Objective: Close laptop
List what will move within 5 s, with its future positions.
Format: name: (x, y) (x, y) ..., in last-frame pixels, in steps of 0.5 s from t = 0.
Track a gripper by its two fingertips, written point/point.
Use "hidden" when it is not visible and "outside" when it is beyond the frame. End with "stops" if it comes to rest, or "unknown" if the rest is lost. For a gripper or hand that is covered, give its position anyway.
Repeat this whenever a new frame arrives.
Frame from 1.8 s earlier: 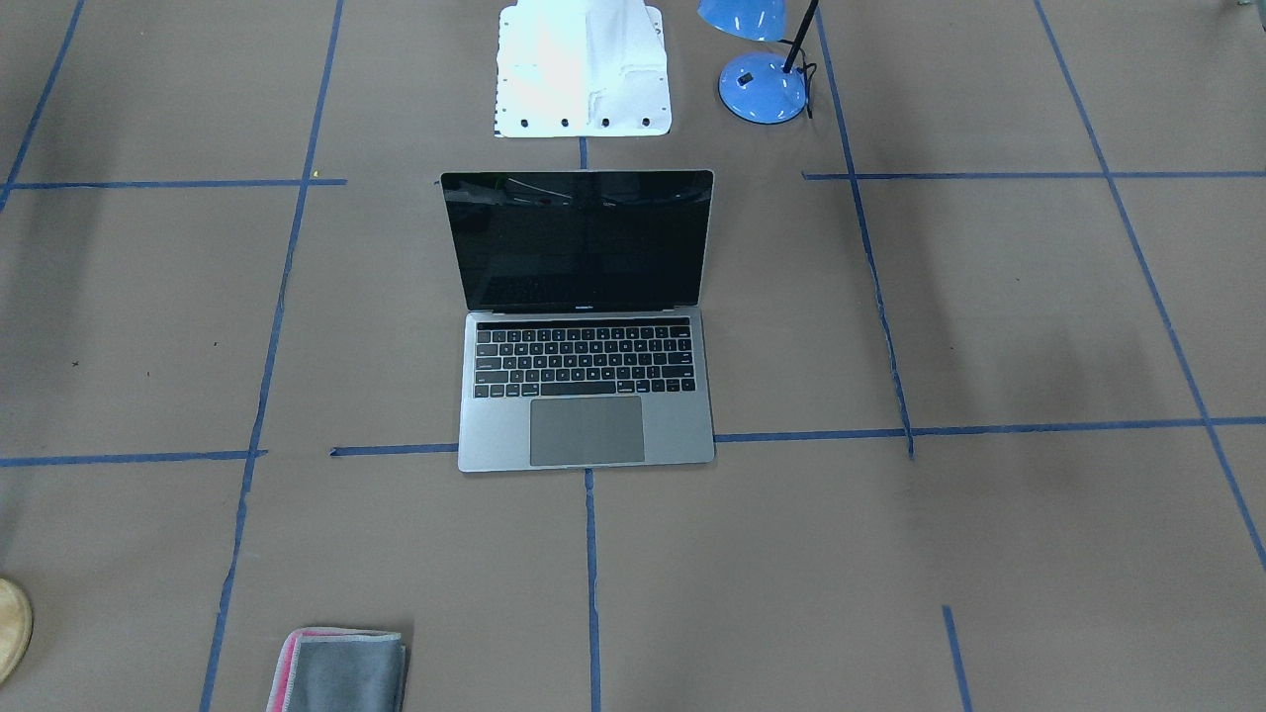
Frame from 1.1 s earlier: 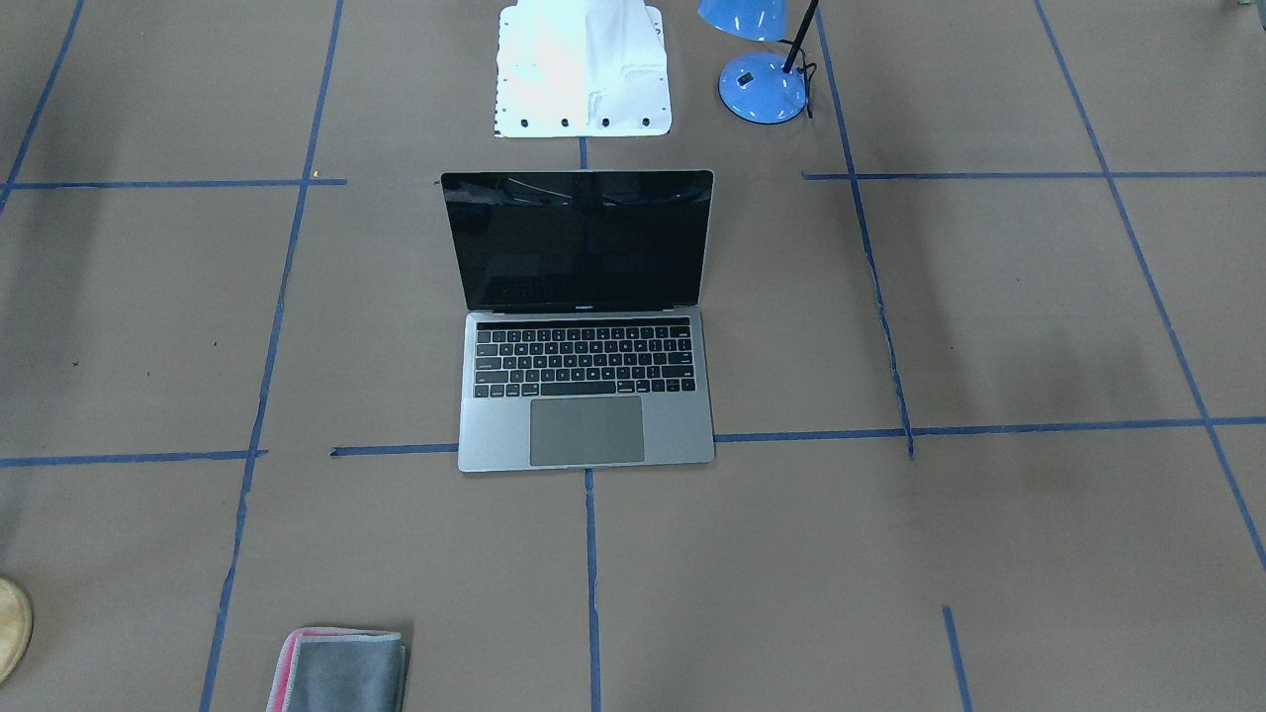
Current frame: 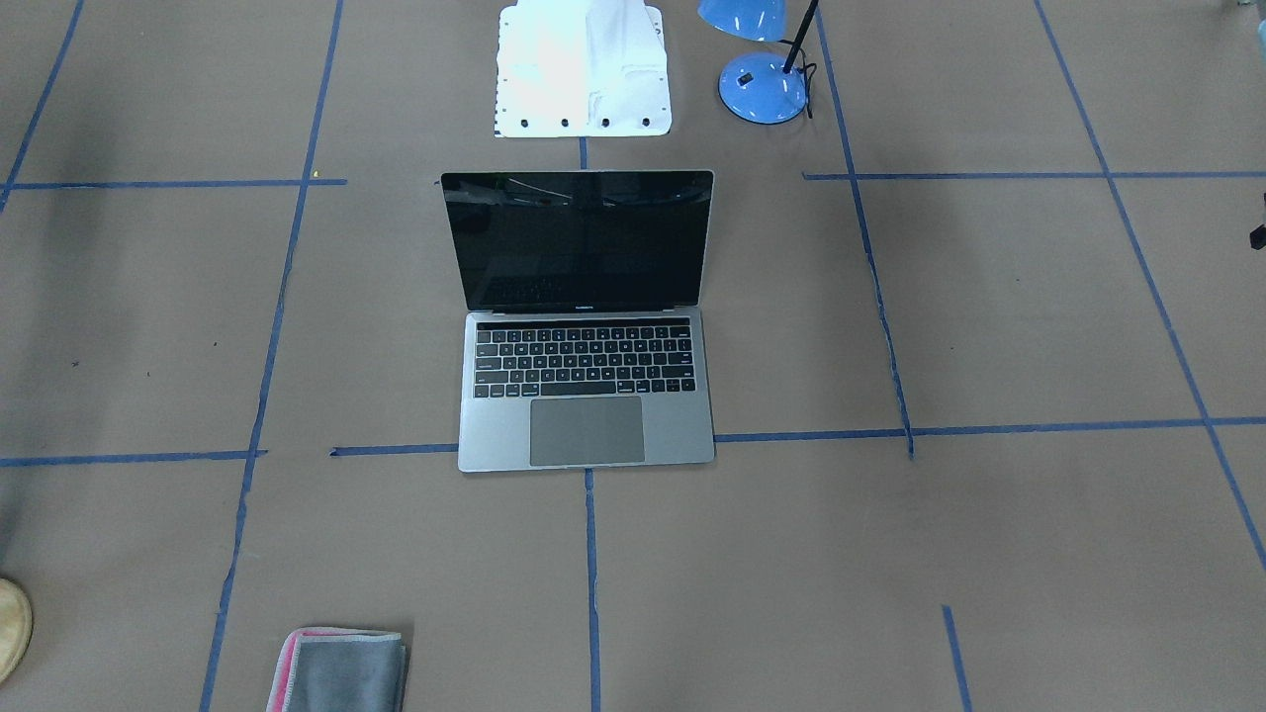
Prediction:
robot's left gripper: outside/(1254, 244) (1230, 282)/(1156, 255) (1084, 273)/(1025, 250) (997, 252)/(946, 228) (895, 230)/(846, 207) (816, 209)/(768, 184) (755, 194)/(725, 176) (701, 179)/(701, 178) (682, 176)/(682, 176) (675, 179)/(674, 179) (682, 188)/(681, 188)
robot's right gripper: outside (80, 253)/(11, 279) (173, 222)/(119, 253) (270, 193)/(225, 225) (355, 160)/(314, 193) (405, 145)/(374, 172) (440, 142)/(425, 155) (471, 149)/(471, 149) (469, 158)/(469, 158) (466, 175)/(466, 175) (471, 184)/(471, 184)

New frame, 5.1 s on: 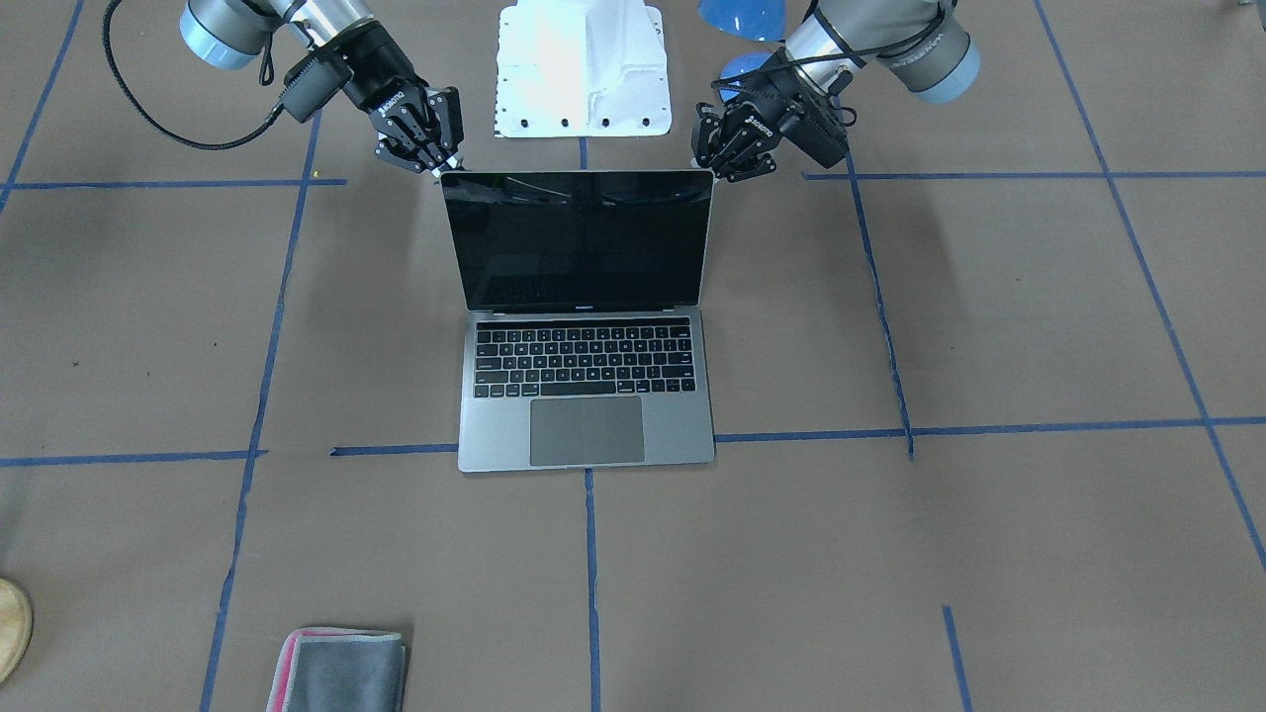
silver laptop: (582, 320) (582, 324) (582, 332) (582, 341) (582, 351) (583, 370) (583, 388) stops
robot's left gripper: (684, 191)/(684, 191) (695, 204)/(695, 204) (704, 222)/(704, 222) (713, 236)/(713, 235) (701, 252)/(700, 252) (701, 267)/(701, 267) (698, 300)/(697, 300) (695, 338)/(694, 338) (694, 386)/(694, 386) (700, 404)/(700, 404) (729, 383)/(701, 387)
robot's right gripper: (469, 187)/(469, 187) (465, 196)/(465, 196) (459, 208)/(459, 208) (470, 222)/(470, 222) (468, 242)/(468, 242) (477, 275)/(477, 275) (473, 302)/(473, 302) (487, 329)/(487, 329) (493, 368)/(493, 368) (495, 382)/(495, 382) (485, 364)/(456, 365)

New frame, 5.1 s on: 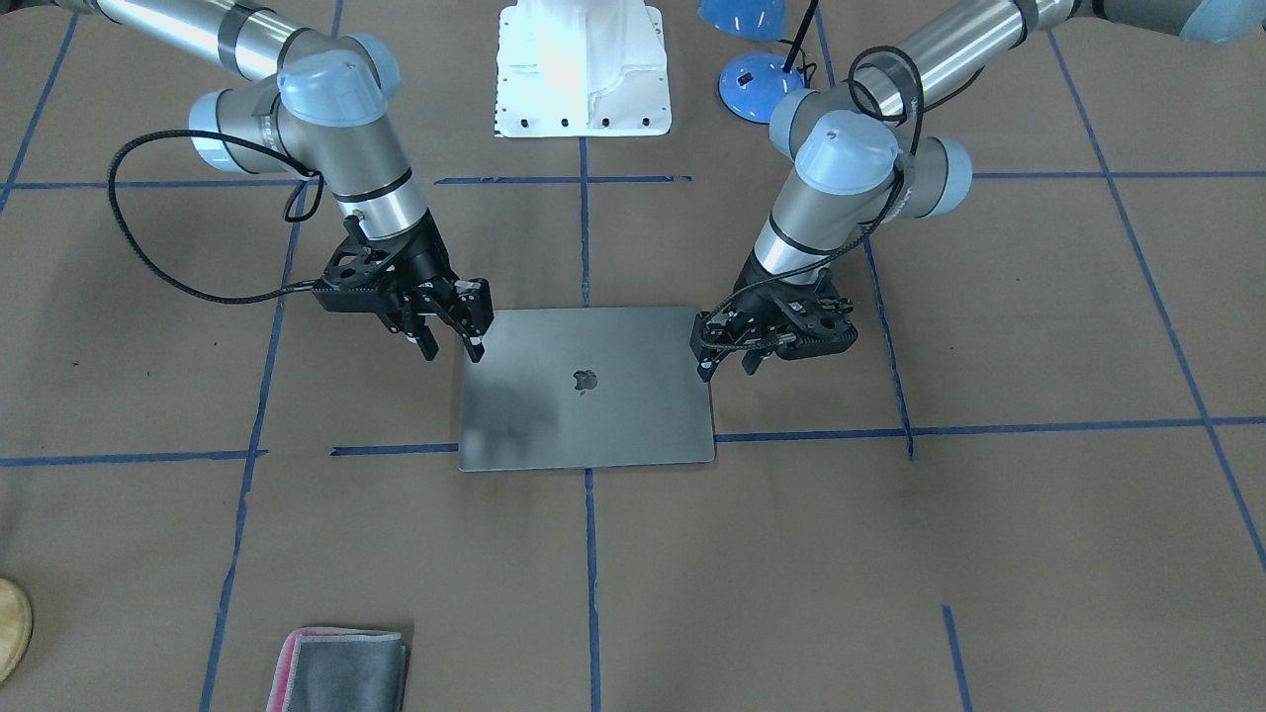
robot's left gripper: (743, 371)/(706, 376) (879, 295)/(806, 296) (1106, 263)/(1025, 251) outside/(1215, 202) outside outside/(1263, 165) outside/(1249, 169) stops
robot's right gripper: (477, 356)/(439, 355) (389, 299)/(307, 300) (150, 268)/(54, 284) outside outside outside stops

